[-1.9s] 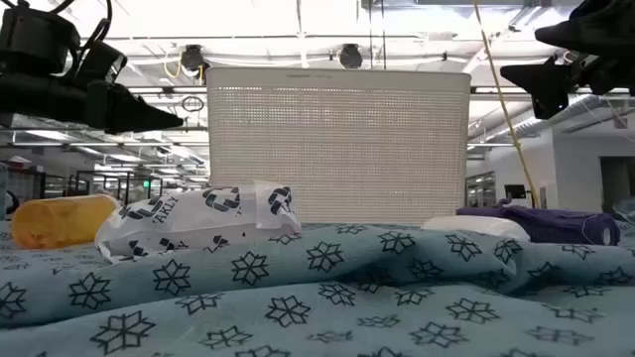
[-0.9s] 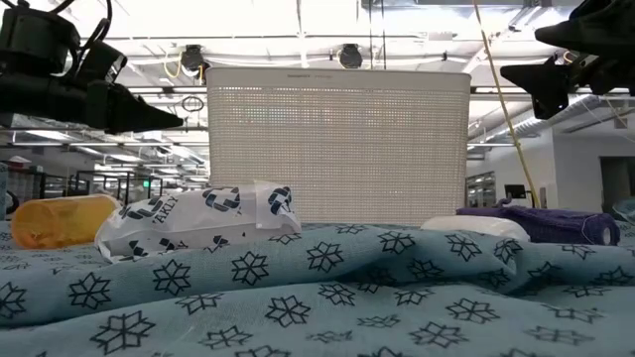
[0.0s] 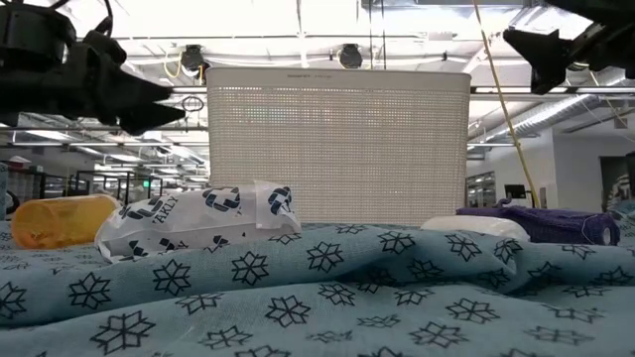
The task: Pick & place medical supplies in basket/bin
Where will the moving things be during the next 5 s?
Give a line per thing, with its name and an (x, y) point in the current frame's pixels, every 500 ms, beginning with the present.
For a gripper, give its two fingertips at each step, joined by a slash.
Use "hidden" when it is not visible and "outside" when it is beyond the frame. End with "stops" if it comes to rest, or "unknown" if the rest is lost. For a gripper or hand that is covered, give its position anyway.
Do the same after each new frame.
orange pill bottle: (65, 221) (65, 221) (65, 221) (65, 221) (65, 221) (65, 221) (65, 221) (65, 221) (65, 221) (65, 221) (44, 221)
left gripper: (172, 92)/(185, 114) (157, 84)/(185, 111) (147, 74)/(182, 107) (143, 86)/(178, 122) (146, 101)/(176, 136) (156, 106)/(178, 139) (163, 107)/(181, 140) (163, 107)/(181, 140) (162, 111)/(180, 144) stops
right gripper: (536, 0)/(503, 34) (518, 79)/(492, 113) (505, 72)/(483, 114) (489, 92)/(474, 126) (449, 84)/(438, 119) (361, 73)/(370, 121) (290, 89)/(318, 145) (265, 144)/(302, 195) (247, 182)/(293, 223) (251, 192)/(278, 212) (251, 166)/(256, 169)

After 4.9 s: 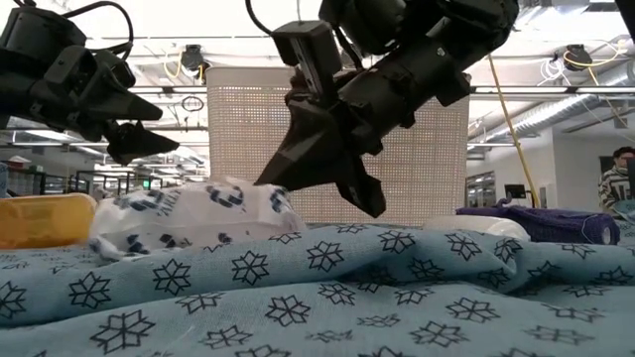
white packet with blue logos: (196, 220) (229, 217) (233, 216) (234, 215) (234, 218) (207, 205) (194, 155) (237, 43) (281, 42) (325, 42) hidden
right gripper: (251, 187)/(257, 190) (251, 81)/(254, 85) (271, 71)/(282, 100) (254, 119)/(294, 165) (246, 180)/(293, 208) (239, 162)/(266, 177) (243, 101)/(250, 106) (274, 1)/(281, 1) (306, 4)/(312, 5) (338, 7)/(343, 10) (351, 38)/(355, 42)

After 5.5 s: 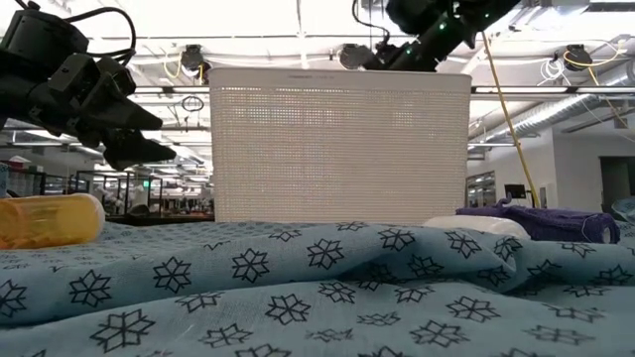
white mesh basket: (340, 150) (360, 151) (366, 152) (366, 152) (366, 152) (369, 152) (377, 152) stops
left gripper: (162, 123)/(176, 155) (162, 125)/(176, 155) (162, 125)/(176, 156) (163, 124)/(176, 154) (165, 124)/(178, 150) (167, 123)/(179, 148) (167, 124)/(179, 149) (165, 126)/(178, 152) (163, 128)/(176, 158) (159, 120)/(174, 158) (145, 93)/(158, 147)
right gripper: (351, 87)/(355, 91) (366, 109)/(370, 113) (364, 94)/(376, 105) (368, 95)/(386, 109) (380, 115)/(399, 124) (390, 139)/(410, 145) (387, 160)/(414, 169) (371, 122)/(403, 136) (357, 50)/(375, 63) (347, 0)/(348, 4) (353, 3)/(353, 20)

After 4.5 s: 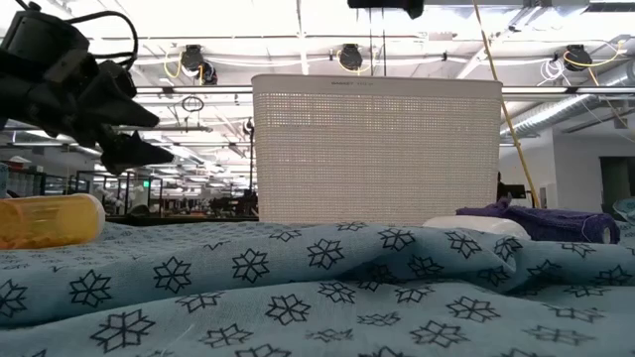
orange pill bottle: (48, 221) (48, 221) (48, 221) (48, 221) (48, 221) (50, 218) (63, 203) (76, 188) (98, 158) (160, 70) (211, 15)
left gripper: (159, 120)/(174, 158) (145, 93)/(158, 147) (133, 59)/(143, 130) (120, 34)/(121, 109) (84, 142)/(56, 177) (67, 209)/(26, 218) (77, 202)/(34, 206) (87, 195)/(42, 194) (108, 168)/(63, 166) (173, 71)/(136, 83) (223, 13)/(196, 30)
right gripper: (347, 0)/(348, 4) (353, 3)/(353, 20) (359, 6)/(356, 34) (360, 7)/(356, 34) (361, 8)/(356, 35) (361, 8)/(356, 35) (362, 10)/(357, 37) (362, 12)/(357, 38) stops

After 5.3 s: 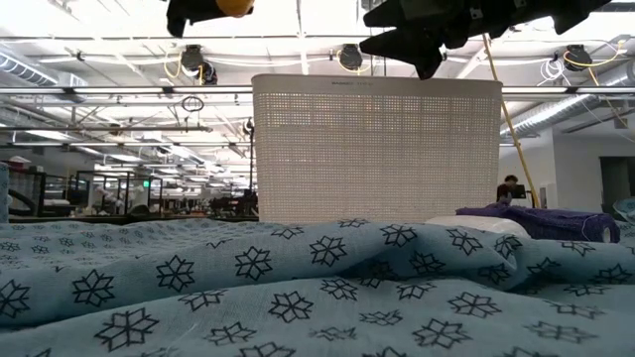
orange pill bottle: (235, 2) (250, 3) (271, 8) (277, 9) (279, 10) (280, 8) (280, 10) (281, 11) (287, 13) (306, 36) (326, 71)
left gripper: (246, 0)/(226, 13) (260, 0)/(242, 15) (287, 3)/(267, 23) (292, 5)/(270, 26) (293, 6)/(273, 28) (294, 3)/(275, 25) (295, 4)/(276, 28) (296, 7)/(277, 32) (295, 19)/(281, 48) (282, 26)/(269, 62) (261, 11)/(260, 59)
right gripper: (363, 19)/(359, 46) (343, 0)/(336, 12) (326, 0)/(323, 3) (306, 0)/(306, 12) (285, 0)/(287, 7) (279, 0)/(283, 13) (279, 1)/(283, 15) (280, 2)/(284, 16) (283, 4)/(289, 19) (295, 26)/(304, 42) (312, 59)/(323, 73)

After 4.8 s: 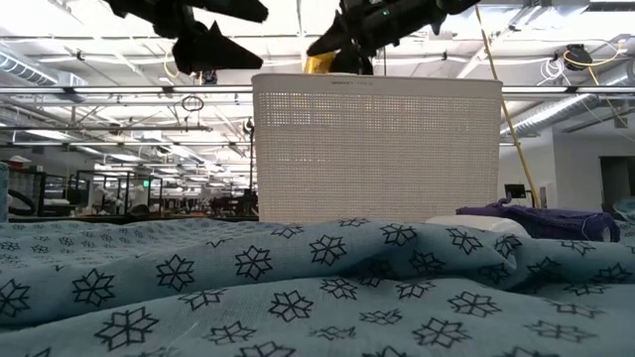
orange pill bottle: (320, 65) (333, 80) hidden hidden hidden hidden hidden hidden hidden hidden hidden
left gripper: (267, 15)/(263, 63) (253, 4)/(257, 53) (246, 0)/(253, 45) (242, 0)/(250, 39) (238, 0)/(248, 34) (237, 0)/(247, 36) (236, 0)/(246, 39) (234, 1)/(244, 42) (233, 2)/(243, 45) stops
right gripper: (307, 53)/(317, 67) (321, 69)/(331, 82) (324, 90)/(335, 101) (321, 114)/(333, 123) (317, 139)/(330, 146) (317, 160)/(330, 167) (317, 174)/(330, 180) (312, 181)/(330, 187) (307, 186)/(330, 193) (303, 186)/(332, 194) (296, 173)/(325, 182)

